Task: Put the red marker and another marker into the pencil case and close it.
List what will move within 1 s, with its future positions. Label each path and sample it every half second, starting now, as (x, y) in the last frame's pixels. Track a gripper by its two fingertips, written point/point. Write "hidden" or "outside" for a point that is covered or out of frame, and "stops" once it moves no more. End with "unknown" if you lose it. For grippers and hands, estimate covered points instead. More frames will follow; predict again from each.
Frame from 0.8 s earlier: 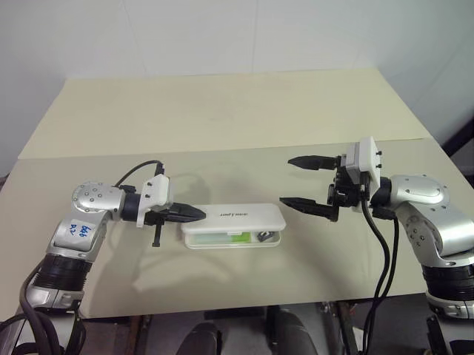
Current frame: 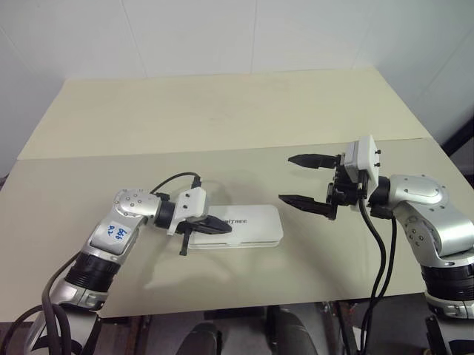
left gripper: (232, 229)/(231, 231) (222, 208)/(222, 215) (210, 181)/(212, 194)

